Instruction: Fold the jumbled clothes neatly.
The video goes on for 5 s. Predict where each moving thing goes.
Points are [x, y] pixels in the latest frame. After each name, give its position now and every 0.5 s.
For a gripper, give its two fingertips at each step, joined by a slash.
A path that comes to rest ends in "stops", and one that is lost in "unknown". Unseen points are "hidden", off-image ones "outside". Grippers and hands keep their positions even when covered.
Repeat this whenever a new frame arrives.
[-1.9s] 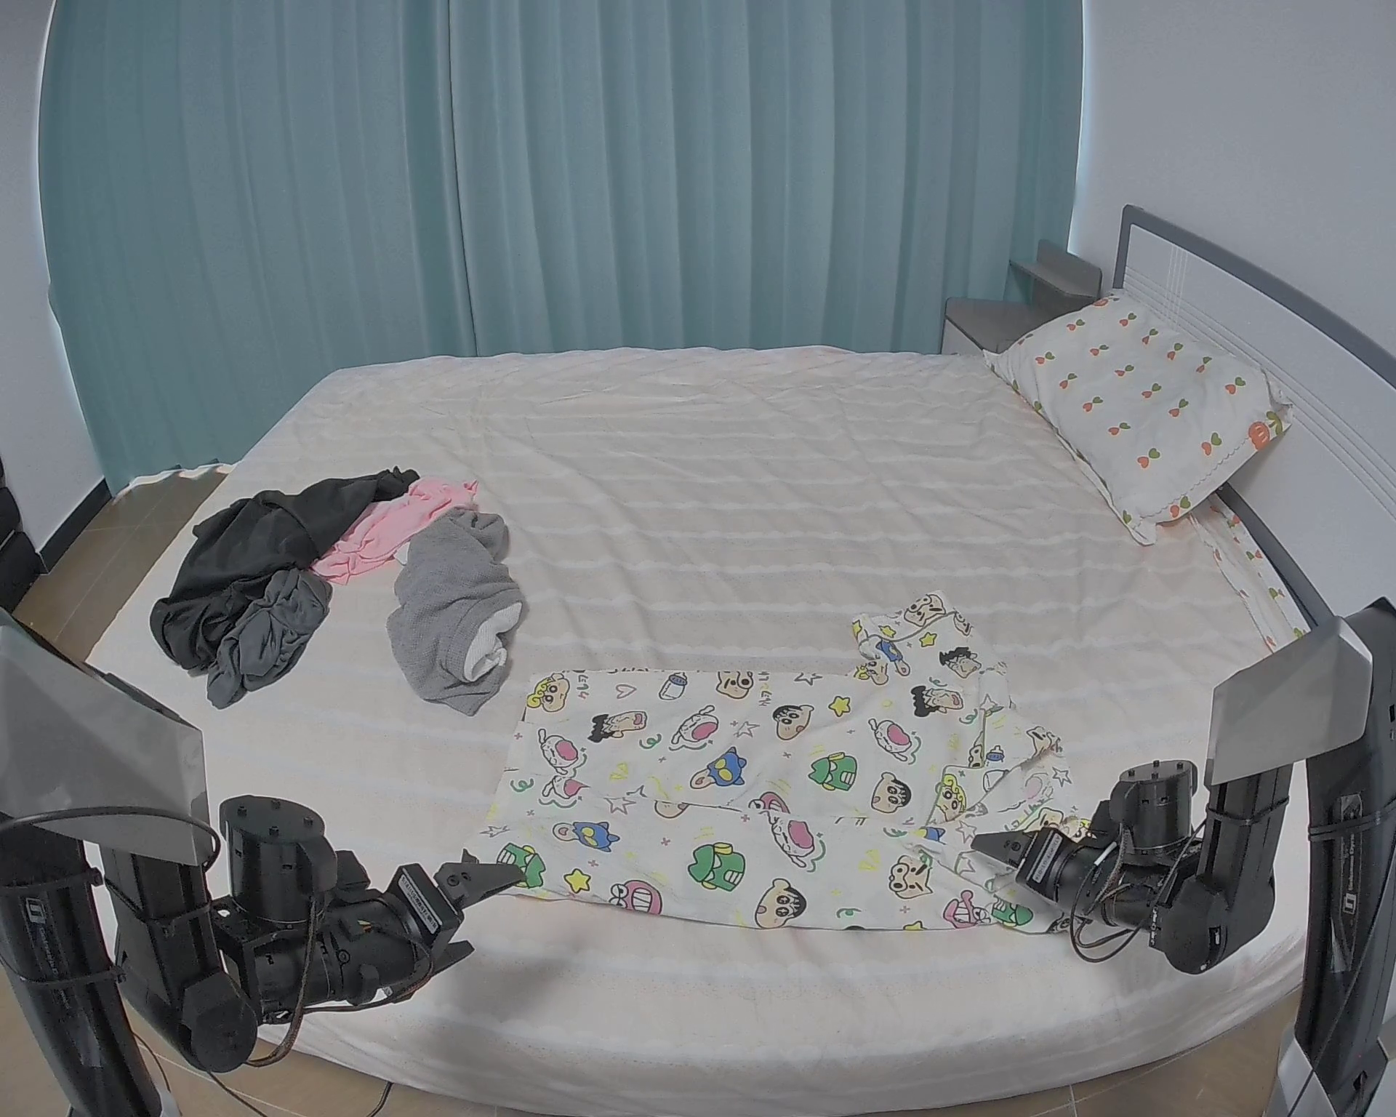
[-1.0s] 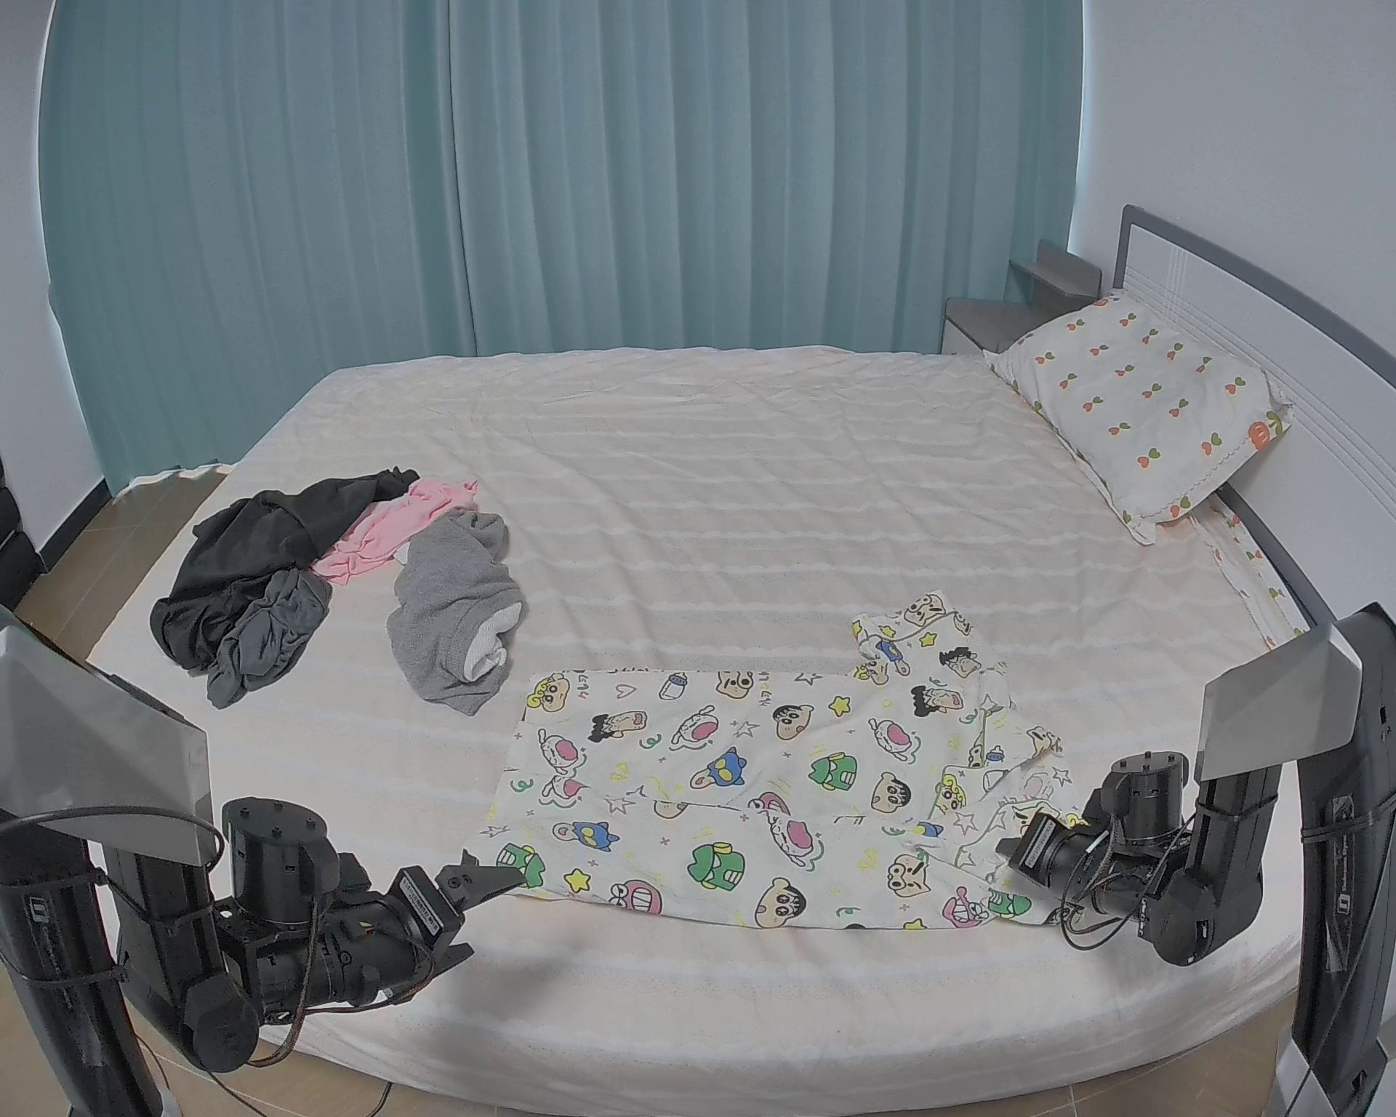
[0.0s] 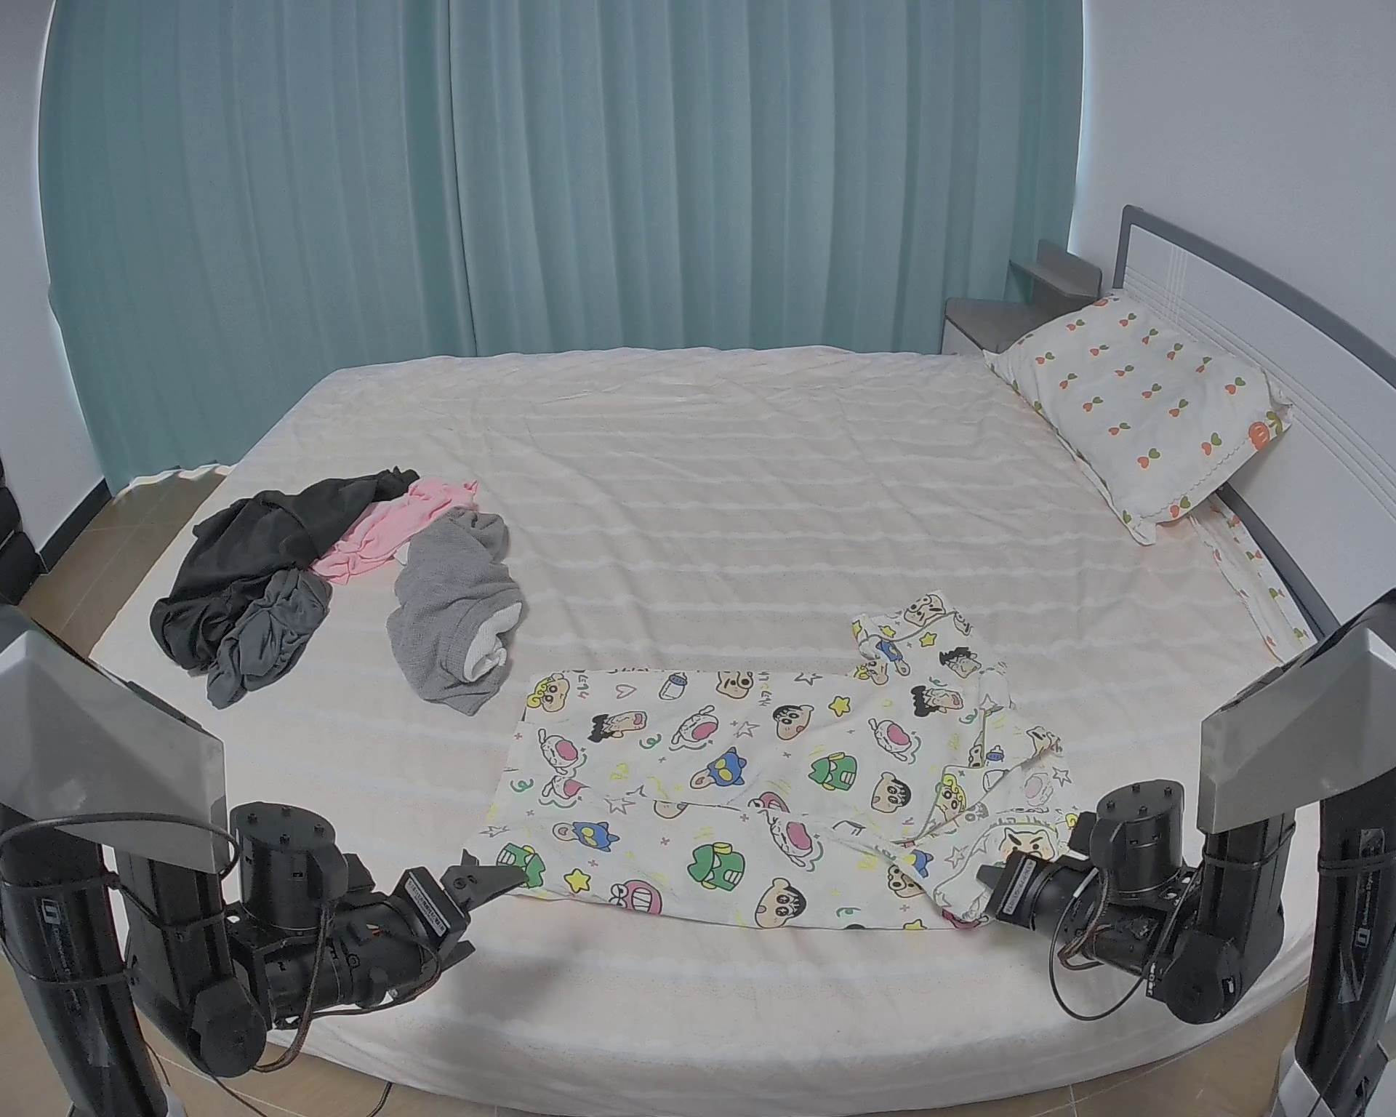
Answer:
robot's right gripper: [984, 872]/[987, 873] [947, 893]/[1005, 909] [959, 881]/[1040, 895] [1027, 828]/[1093, 846] [1013, 843]/[1076, 860] [999, 846]/[1063, 861] [1024, 862]/[1029, 864] [1027, 877]/[1030, 878] [1009, 847]/[1070, 863] [1027, 793]/[1088, 818] [1022, 797]/[1083, 820]

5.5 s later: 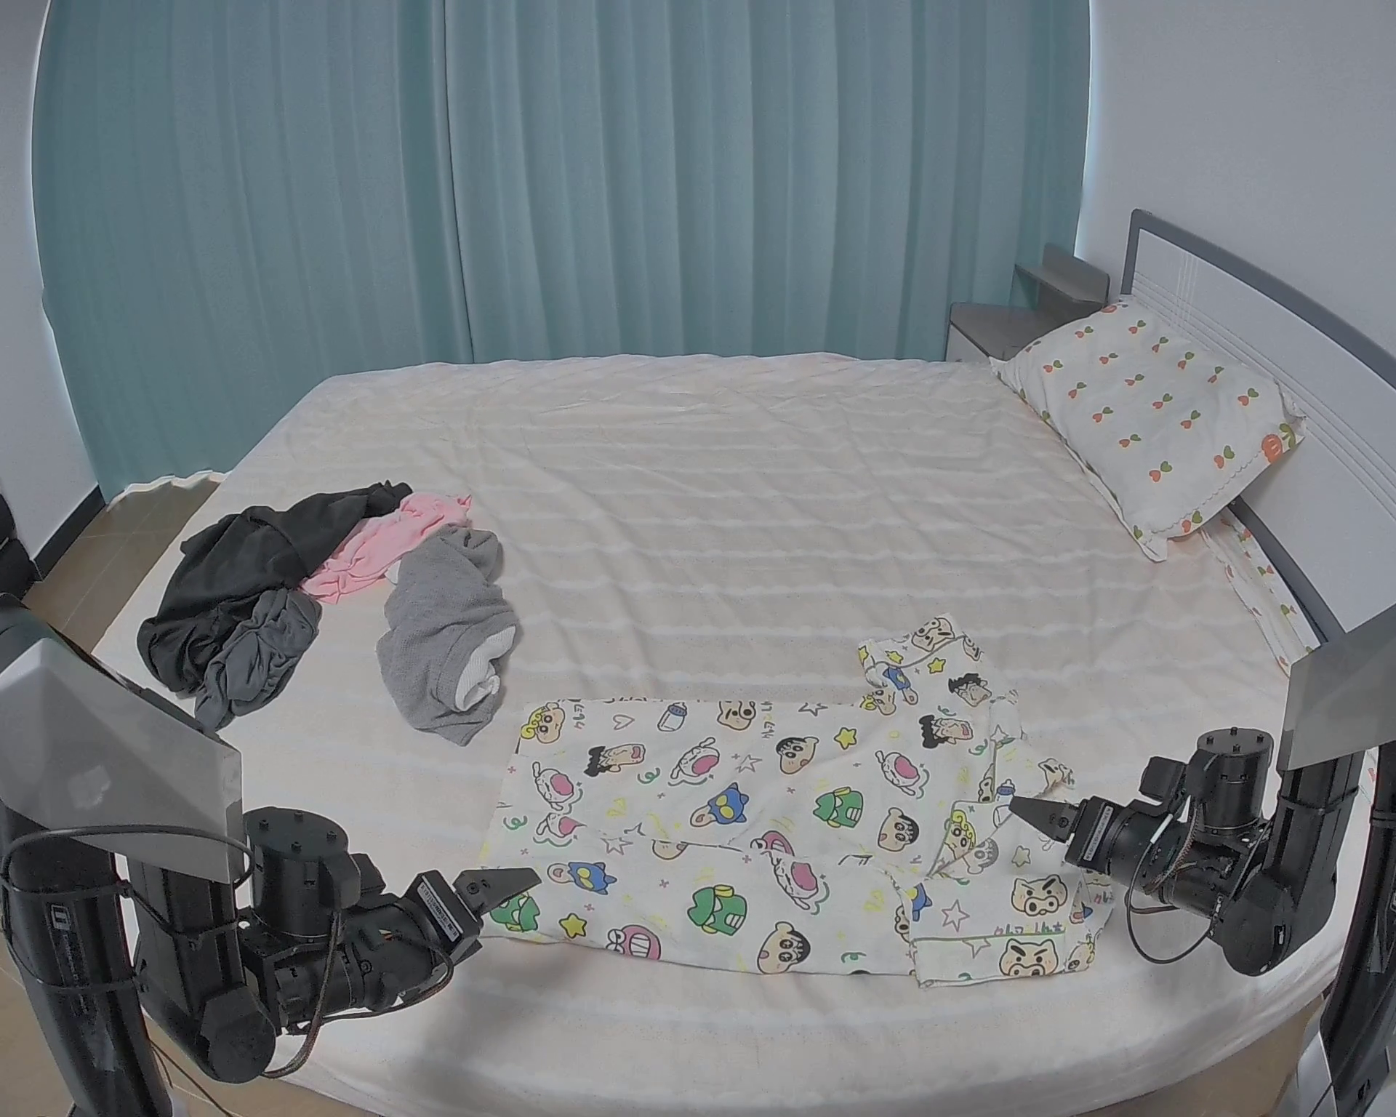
white cartoon-print shirt: [796, 831] [798, 855] stops
robot's left gripper: [476, 941]/[532, 878] [442, 899]/[512, 860] [445, 850]/[520, 829] [470, 897]/[546, 882] [452, 944]/[536, 950] [442, 909]/[527, 906] [497, 851]/[583, 825] [513, 932]/[610, 917] [498, 968]/[602, 961] [489, 914]/[590, 897] [483, 876]/[572, 852]
robot's right gripper: [1014, 802]/[1077, 825] [1012, 806]/[1075, 828] [1009, 816]/[1073, 836] [1003, 830]/[1068, 849] [1000, 834]/[1065, 853] stops

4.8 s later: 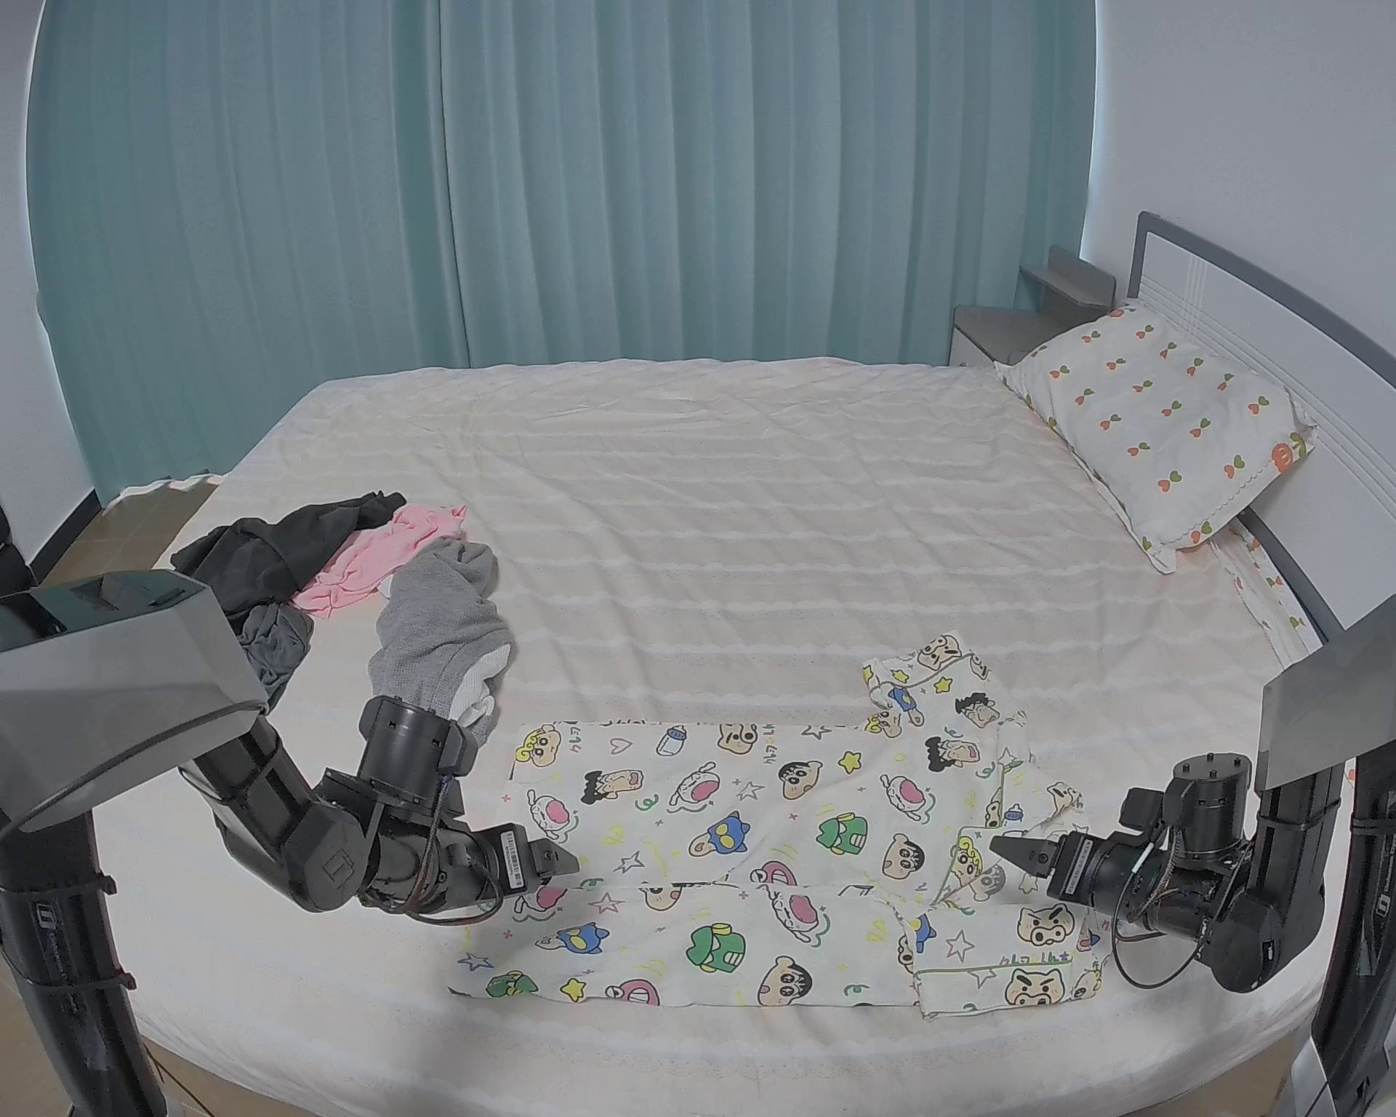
white cartoon-print shirt: [794, 860] [794, 860] [794, 860] [794, 860] [778, 861] [771, 866] [771, 884] [774, 895] stops
robot's left gripper: [473, 882]/[566, 860] [483, 889]/[570, 862] [499, 884]/[566, 829] [496, 900]/[563, 845] [497, 899]/[564, 845] [500, 897]/[567, 841] [503, 881]/[568, 824] [480, 834]/[554, 789] [453, 780]/[530, 759] [487, 779]/[565, 763] [502, 783]/[567, 770]

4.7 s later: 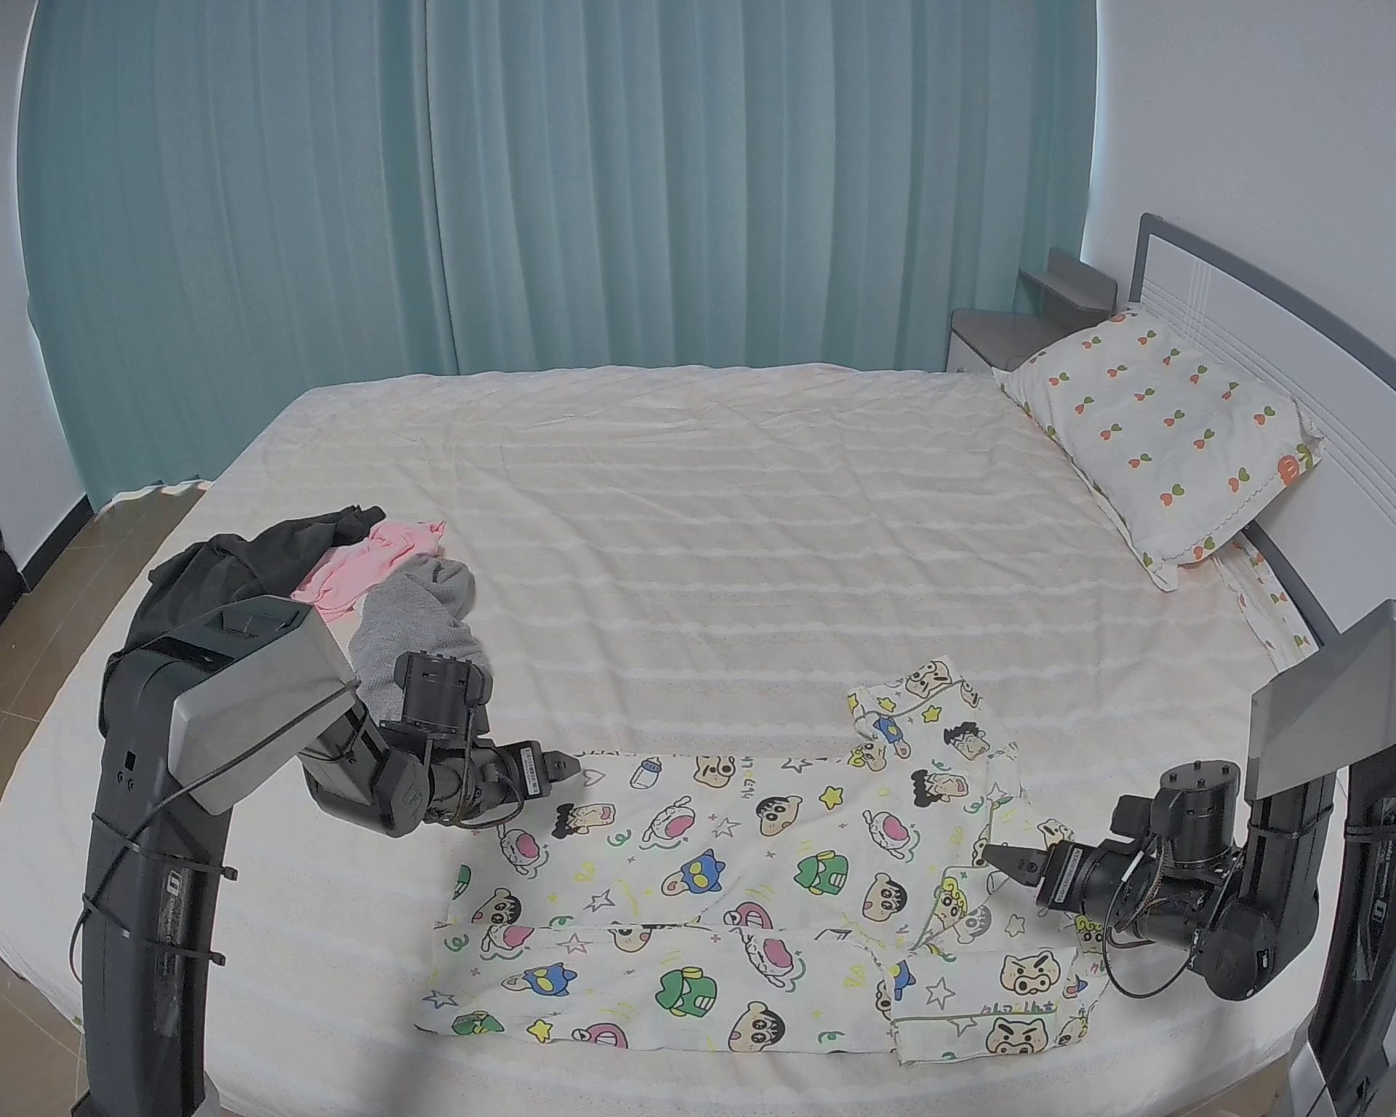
robot's left gripper: [492, 783]/[572, 768] [521, 773]/[532, 771] [512, 755]/[515, 754] [502, 746]/[506, 745] [500, 755]/[503, 754] [500, 754]/[503, 753] [493, 730]/[496, 730] stops
robot's right gripper: [988, 849]/[1058, 865] [985, 813]/[1053, 832] [961, 723]/[1030, 748] [953, 706]/[1021, 728] [912, 718]/[976, 738] [948, 718]/[951, 719] [966, 684]/[969, 685] [973, 679]/[976, 681] [935, 690]/[992, 717] [920, 730]/[956, 744] [942, 715]/[944, 715]

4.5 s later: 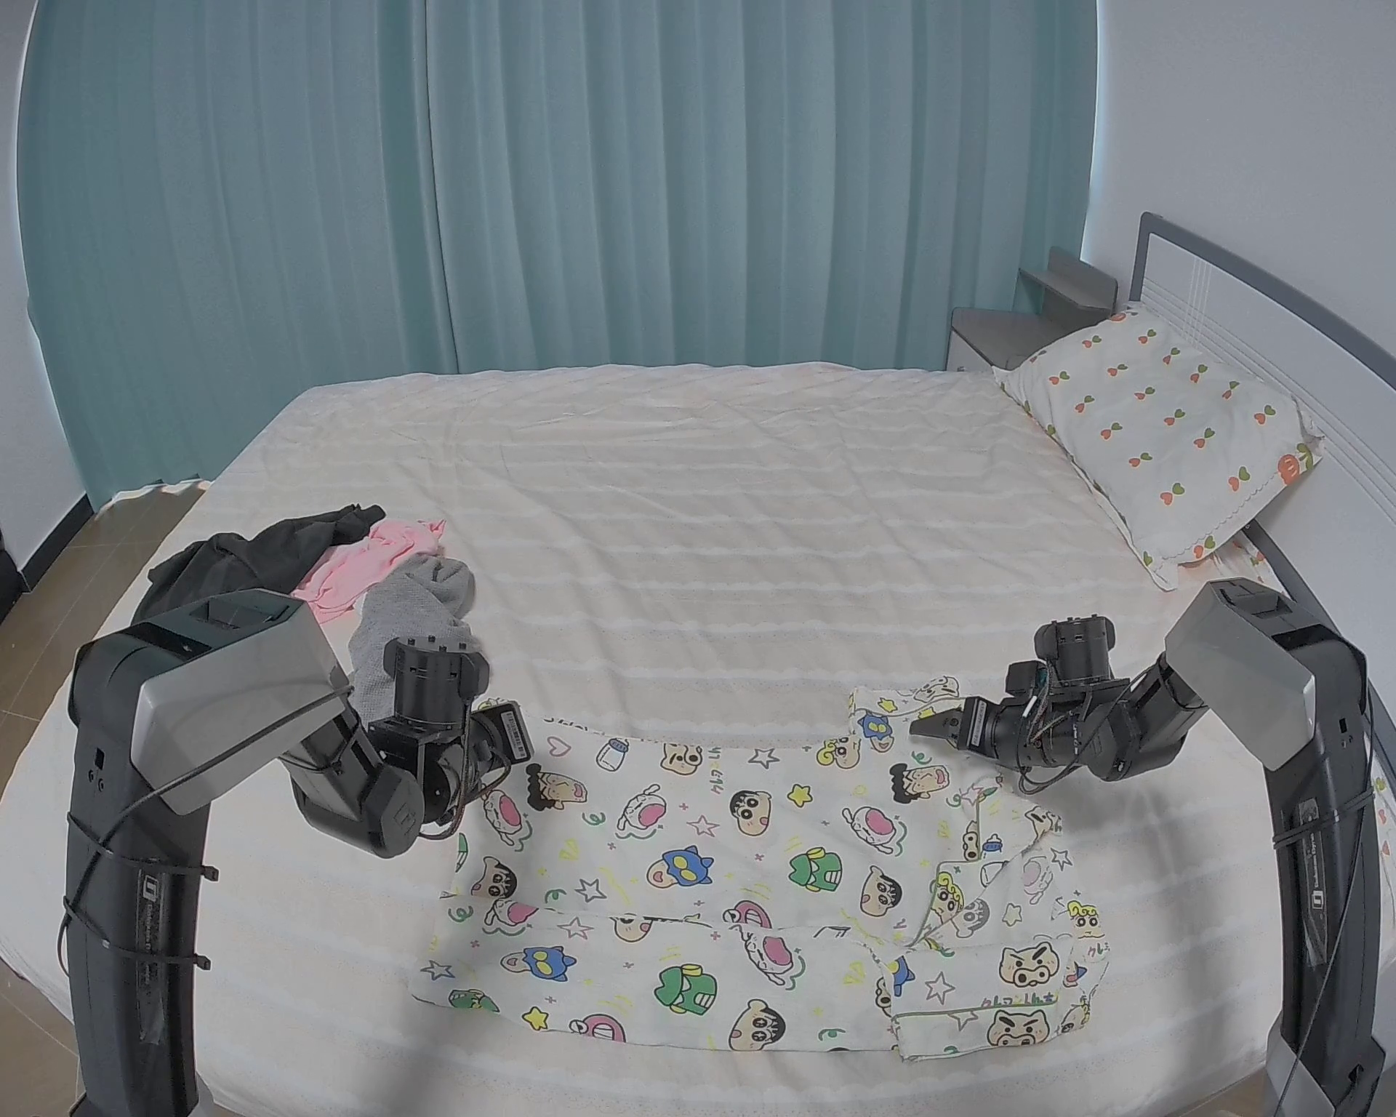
white cartoon-print shirt: [766, 884] [765, 883] [764, 882] [763, 881] [764, 903] [765, 925] [766, 941] stops
robot's left gripper: [490, 727]/[493, 726] [487, 729]/[491, 728] [479, 717]/[483, 716] [474, 721]/[478, 720] [465, 748]/[469, 748] [451, 797]/[455, 797] [451, 864]/[455, 864] [451, 899]/[455, 899] [410, 899]/[501, 902] [368, 895]/[463, 893] [367, 903]/[434, 861]
robot's right gripper: [920, 730]/[956, 744] [942, 715]/[944, 715] [953, 710]/[955, 710] [961, 715]/[963, 716] [976, 767]/[978, 768] [986, 810]/[989, 809] [991, 857]/[993, 856] [990, 896]/[992, 895] [962, 921]/[1019, 896] [1017, 884]/[1073, 868] [1070, 819]/[1124, 811]

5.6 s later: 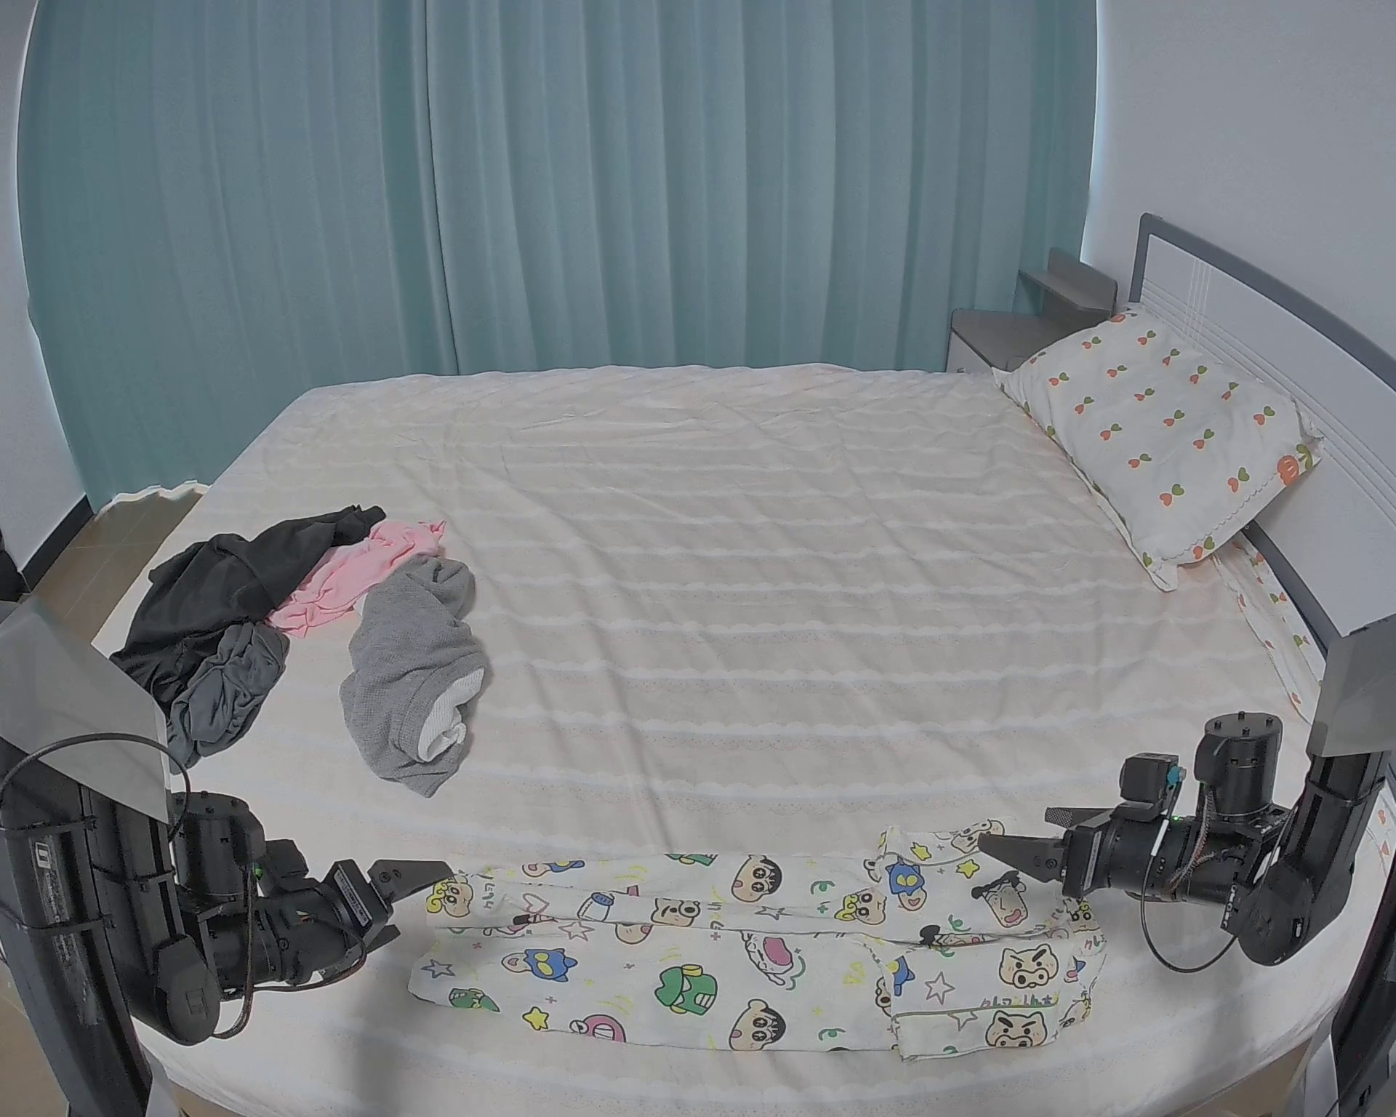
robot's left gripper: [396, 930]/[446, 872] [398, 933]/[447, 876] [397, 933]/[447, 876] [398, 934]/[447, 877] [397, 934]/[447, 877] [387, 881]/[454, 830] [422, 865]/[505, 832] [439, 878]/[506, 855] [474, 852]/[479, 850] [487, 785]/[492, 784] [481, 767]/[486, 767]
robot's right gripper: [978, 834]/[1043, 811] [941, 850]/[1004, 843] [927, 867]/[989, 859] [957, 902]/[1018, 900] [986, 892]/[1044, 899] [1026, 845]/[1074, 874] [1029, 848]/[1076, 877] stops

